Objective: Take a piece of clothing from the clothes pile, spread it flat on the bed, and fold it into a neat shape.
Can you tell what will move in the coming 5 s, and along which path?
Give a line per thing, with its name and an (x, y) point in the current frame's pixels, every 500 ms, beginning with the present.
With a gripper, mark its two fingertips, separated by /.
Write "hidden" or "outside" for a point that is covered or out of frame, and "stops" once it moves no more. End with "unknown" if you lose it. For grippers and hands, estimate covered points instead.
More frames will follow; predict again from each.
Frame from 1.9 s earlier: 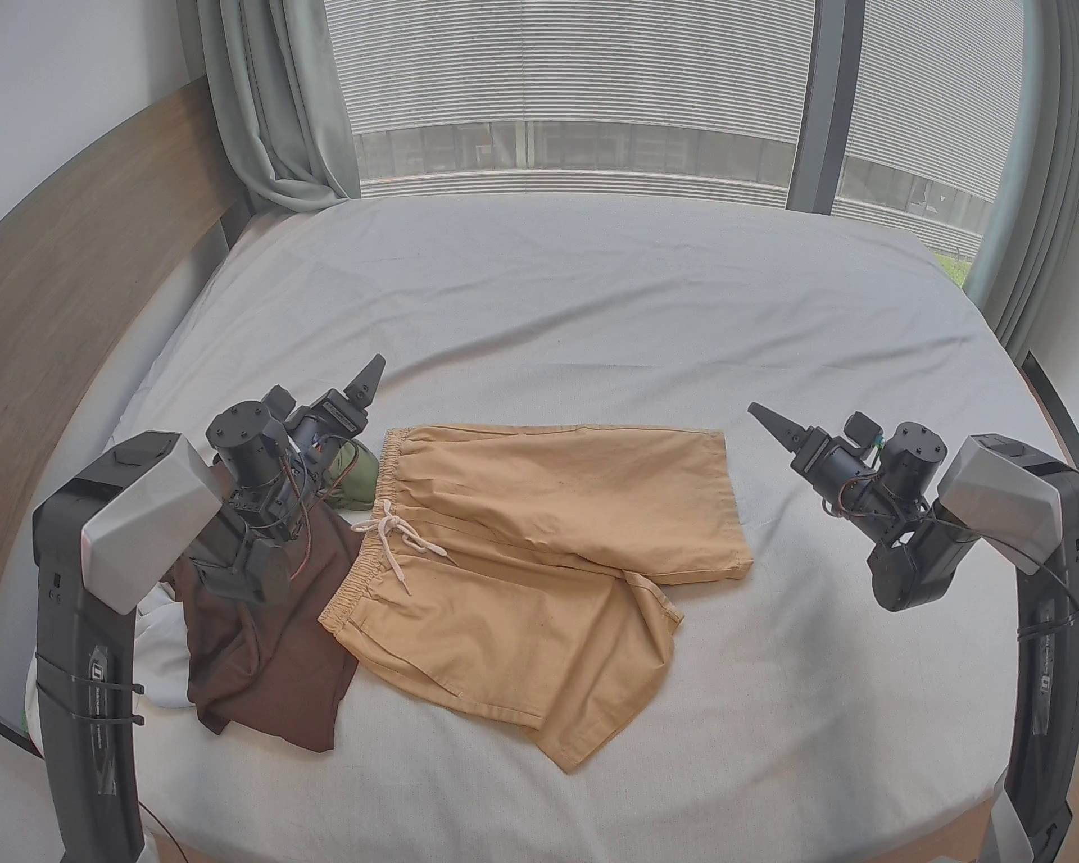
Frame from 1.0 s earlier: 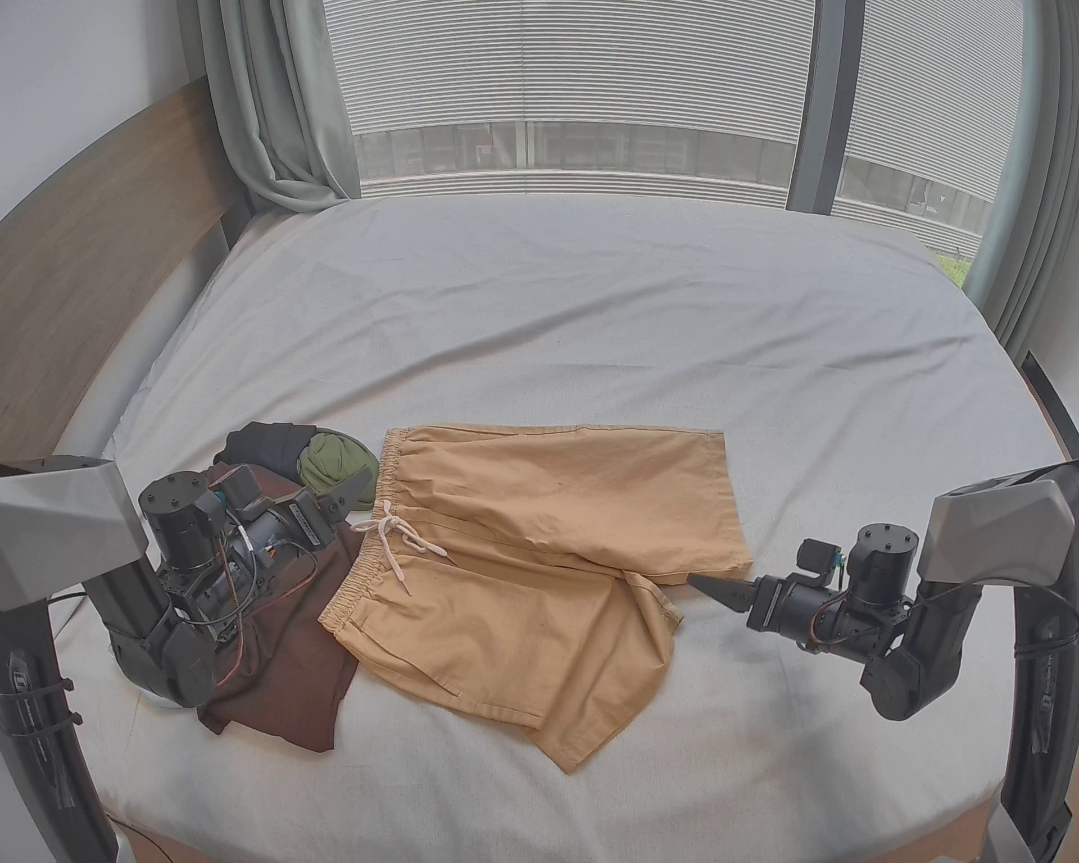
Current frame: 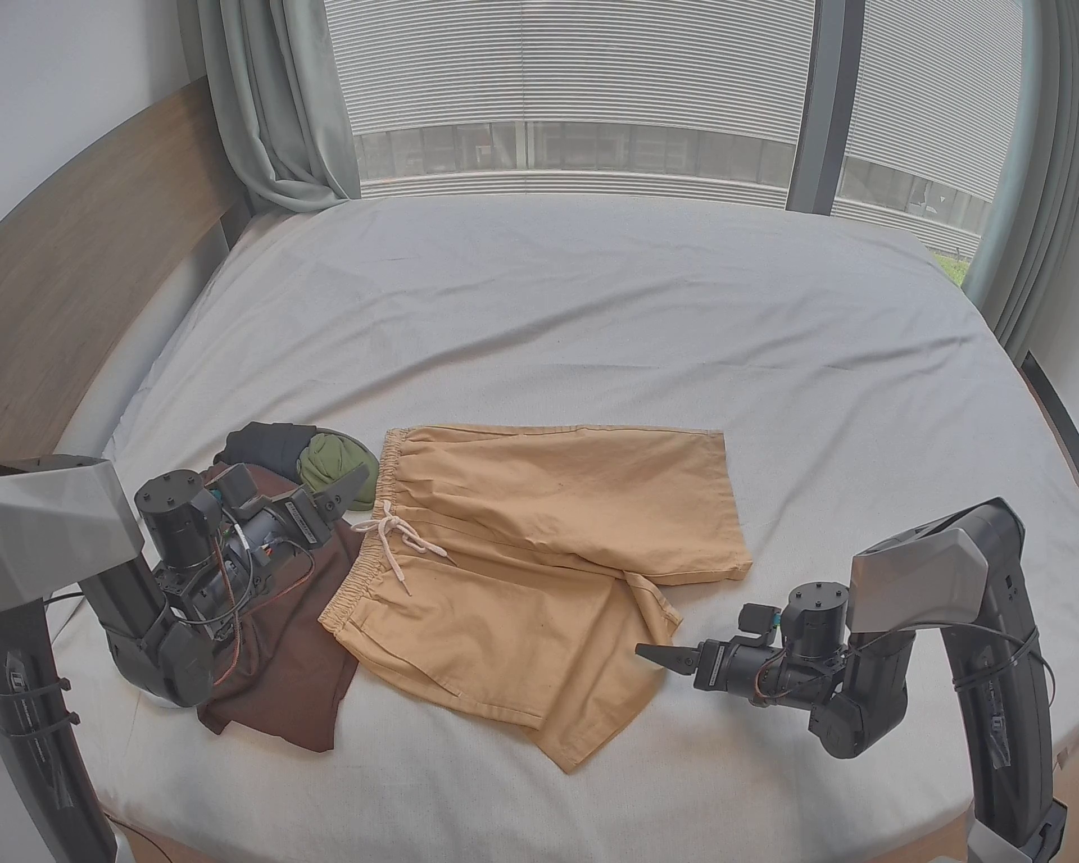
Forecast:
tan drawstring shorts: (533, 571) (533, 571) (533, 571) (533, 570) (533, 568) (539, 570) (546, 574) (552, 577) stops
robot's left gripper: (308, 486)/(363, 468) (308, 485)/(364, 467) (309, 484)/(364, 466) (309, 484)/(364, 466) (310, 483)/(365, 466) (312, 488)/(367, 470) (312, 489)/(367, 471) (313, 491)/(368, 474) (314, 494)/(370, 477) (315, 497)/(371, 480) (309, 554)/(363, 535)
robot's right gripper: (640, 646)/(682, 650) (621, 657)/(662, 665) (625, 641)/(665, 651) (634, 625)/(671, 636) (653, 630)/(655, 631) (693, 614)/(695, 615) (728, 619)/(729, 620) (742, 617)/(744, 617) (753, 606)/(754, 607) (728, 617)/(769, 630) (703, 638)/(750, 642)

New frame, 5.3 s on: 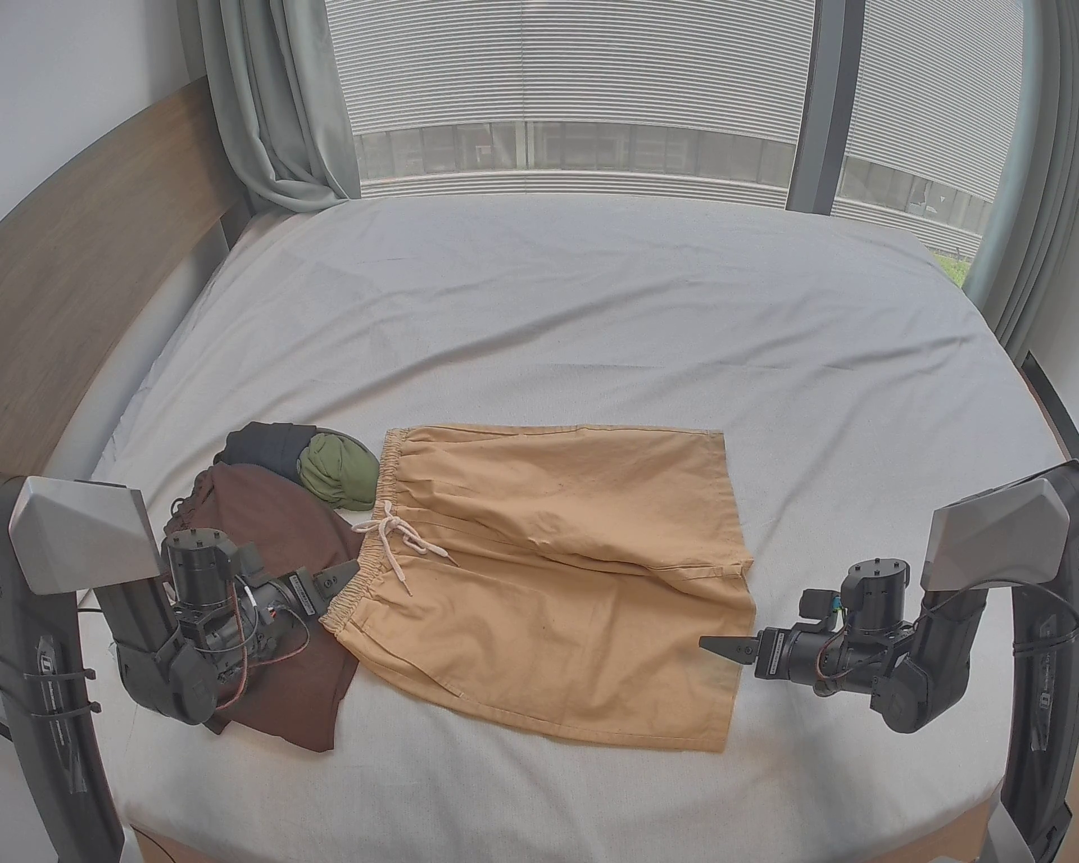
tan drawstring shorts: (555, 578) (555, 578) (555, 578) (555, 578) (555, 578) (555, 578) (555, 578) (561, 585) (565, 601) (568, 617) (566, 620)
robot's left gripper: (302, 583)/(355, 563) (309, 615)/(362, 593) (323, 612)/(372, 593) (346, 612)/(350, 610) (346, 610)/(350, 609) (346, 609)/(350, 608) (346, 610)/(351, 608) (350, 632)/(355, 631) (342, 680)/(347, 680) (342, 697)/(347, 697) (345, 700)/(350, 700)
robot's right gripper: (704, 638)/(750, 641) (704, 636)/(750, 640) (704, 635)/(750, 639) (702, 650)/(749, 653) (681, 708)/(732, 706) (677, 724)/(729, 721) (705, 727)/(708, 727) (721, 742)/(724, 742) (748, 761)/(750, 761) (751, 757)/(753, 756) (720, 775)/(774, 762)

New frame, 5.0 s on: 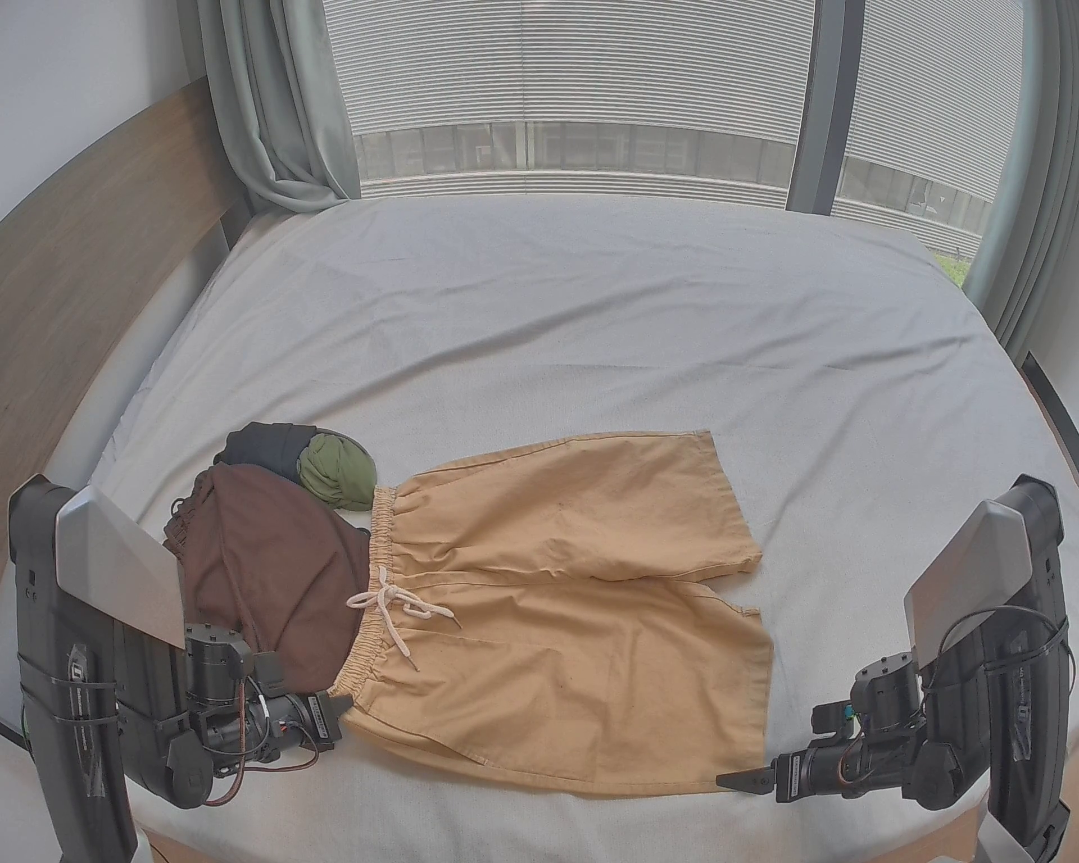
tan drawstring shorts: (566, 620) (567, 622) (568, 623) (567, 622) (565, 619) (564, 611) (568, 584) (573, 567) (576, 553) (577, 544) (578, 537)
robot's left gripper: (345, 700)/(350, 700) (347, 700)/(352, 700) (345, 705)/(350, 705) (338, 735)/(343, 735) (339, 738)/(344, 739) (357, 670)/(361, 669) (359, 619)/(363, 617) (356, 600)/(360, 598) (353, 576)/(357, 574) (349, 559)/(353, 556) (342, 541)/(346, 538)
robot's right gripper: (720, 775)/(774, 762) (716, 783)/(761, 771) (744, 775)/(747, 774) (756, 784)/(759, 783) (764, 769)/(767, 768) (772, 704)/(775, 703) (775, 624)/(778, 625) (777, 582)/(779, 583) (779, 533)/(782, 534) (779, 487)/(782, 489) (765, 448)/(768, 450)

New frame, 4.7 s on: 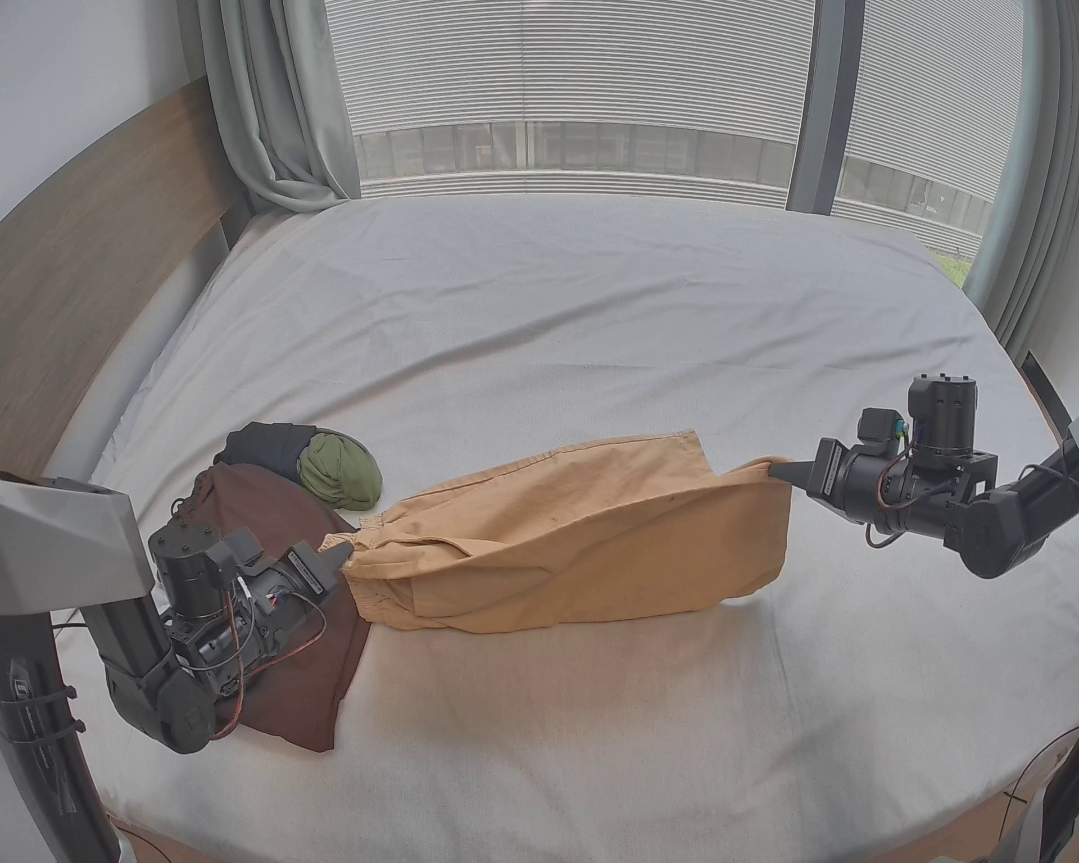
tan drawstring shorts: (577, 541) (578, 534) (572, 528) (573, 526) (573, 524) (560, 534) stops
robot's left gripper: (344, 549)/(348, 545) (339, 534)/(342, 530) (335, 522)/(338, 519) (348, 515)/(352, 512) (355, 511)/(358, 507) (335, 524)/(372, 483) (323, 514)/(363, 468) (331, 501)/(377, 460) (310, 512)/(379, 506) (305, 532)/(378, 542) (306, 533)/(379, 542)
robot's right gripper: (773, 467)/(776, 468) (758, 440)/(761, 441) (740, 427)/(742, 429) (735, 423)/(738, 425) (727, 421)/(729, 422) (706, 400)/(745, 422) (711, 440)/(757, 467) (721, 507)/(768, 535) (708, 535)/(754, 563) (685, 574)/(732, 601) (678, 574)/(725, 600)

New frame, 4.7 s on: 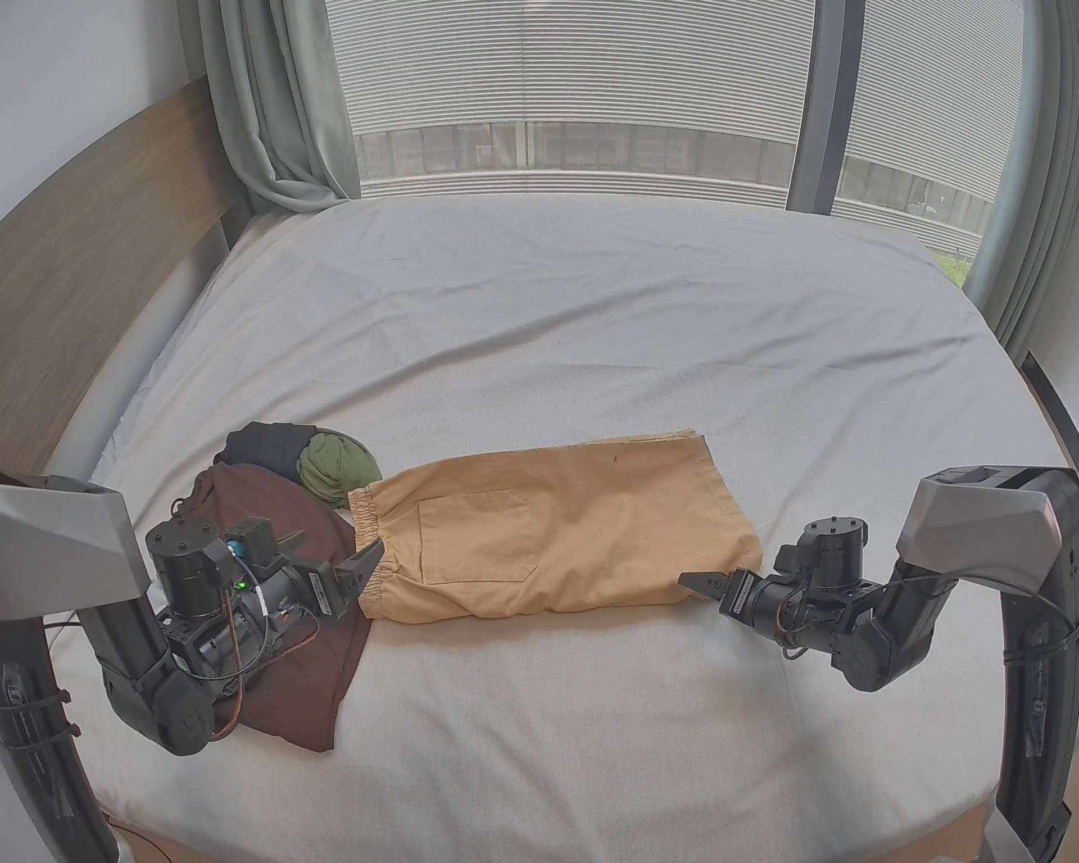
tan drawstring shorts: (553, 531) (553, 531) (553, 531) (555, 533) (560, 537) (565, 541) (586, 565) (612, 604) (618, 612) stops
robot's left gripper: (306, 533)/(378, 542) (306, 533)/(379, 542) (310, 536)/(381, 539) (310, 535)/(381, 537) (311, 534)/(381, 535) (311, 534)/(381, 533) (312, 538)/(381, 537) (322, 554)/(388, 551) (346, 581)/(411, 577) (358, 582)/(420, 579) (363, 593)/(424, 590)
robot's right gripper: (684, 575)/(731, 602) (675, 568)/(722, 594) (664, 554)/(708, 581) (655, 544)/(698, 571) (667, 552)/(684, 564) (684, 560)/(687, 561) (714, 604)/(717, 606) (751, 657)/(755, 658) (734, 658)/(774, 671) (735, 707)/(792, 715) (726, 697)/(782, 699)

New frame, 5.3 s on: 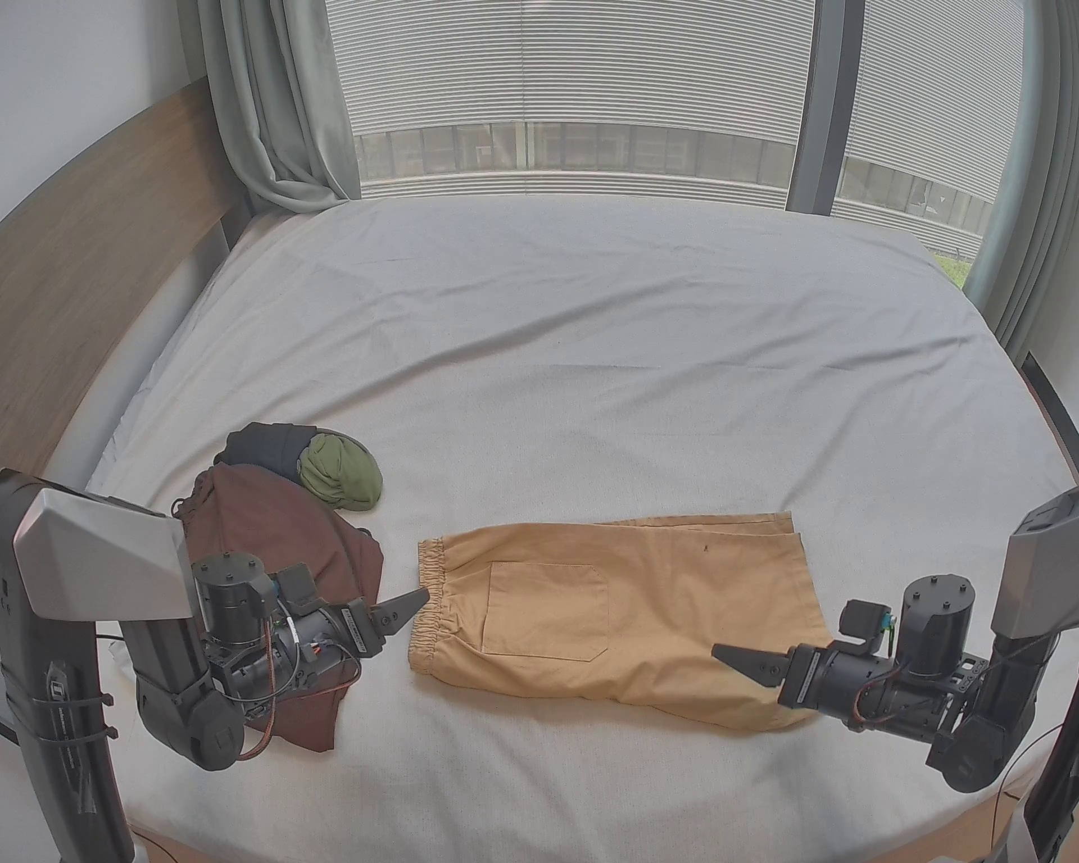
tan drawstring shorts: (627, 617) (628, 617) (629, 617) (629, 617) (629, 617) (628, 617) (621, 619) (597, 620) (564, 630) (551, 634) (562, 633)
robot's left gripper: (365, 598)/(424, 592) (373, 606)/(431, 599) (387, 609)/(442, 596) (409, 613)/(464, 601) (428, 614)/(482, 602) (456, 611)/(465, 608) (447, 612)/(453, 609) (414, 601)/(420, 598) (366, 611)/(373, 608) (355, 607)/(362, 604) (400, 590)/(408, 588)
robot's right gripper: (718, 646)/(769, 653) (732, 578)/(774, 591) (737, 571)/(778, 584) (736, 570)/(777, 584) (733, 571)/(774, 585) (732, 573)/(773, 586) stops

